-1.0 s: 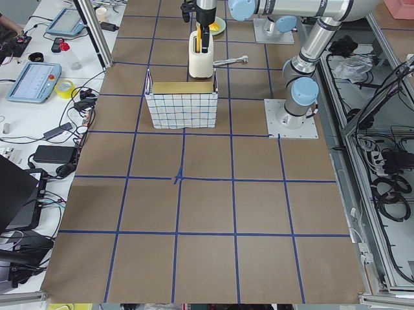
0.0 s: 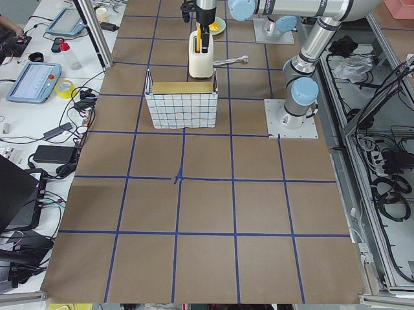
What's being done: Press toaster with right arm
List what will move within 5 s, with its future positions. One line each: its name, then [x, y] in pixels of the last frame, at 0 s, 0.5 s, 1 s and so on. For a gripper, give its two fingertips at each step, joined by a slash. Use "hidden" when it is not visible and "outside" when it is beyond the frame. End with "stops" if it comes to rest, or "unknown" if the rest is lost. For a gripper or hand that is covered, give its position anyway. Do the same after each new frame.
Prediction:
left gripper: [201, 32]/[203, 32] [201, 32]/[203, 32] [201, 32]/[203, 32] [201, 32]/[203, 32] [201, 33]/[203, 33] [201, 35]/[203, 35] [201, 37]/[203, 37] [201, 39]/[203, 39] [201, 41]/[203, 41] stops

